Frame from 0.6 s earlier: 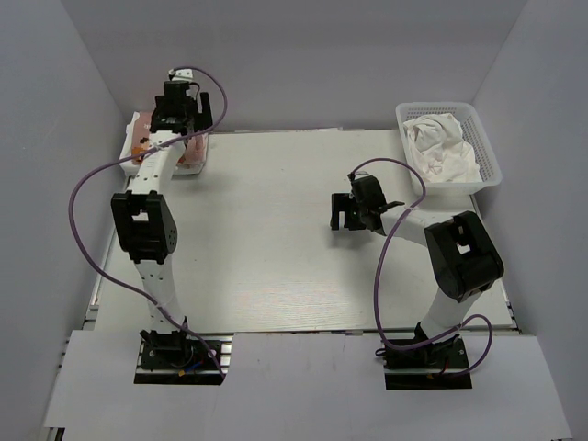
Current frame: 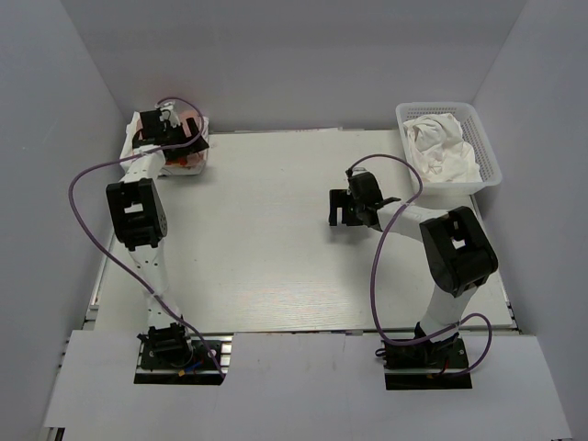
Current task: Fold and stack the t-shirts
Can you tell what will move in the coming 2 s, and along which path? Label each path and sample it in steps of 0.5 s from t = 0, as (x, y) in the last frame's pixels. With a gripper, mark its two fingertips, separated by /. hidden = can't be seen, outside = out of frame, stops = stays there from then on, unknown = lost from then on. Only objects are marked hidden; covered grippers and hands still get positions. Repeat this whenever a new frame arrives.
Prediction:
robot's left gripper: (187, 152)/(208, 146) (189, 146)/(209, 140) (198, 144)/(215, 139) (199, 144)/(218, 139) (200, 187)/(222, 180)
robot's right gripper: (331, 220)/(355, 219) (330, 220)/(355, 219) (330, 220)/(355, 219) (333, 224)/(358, 223) (344, 220)/(371, 221)

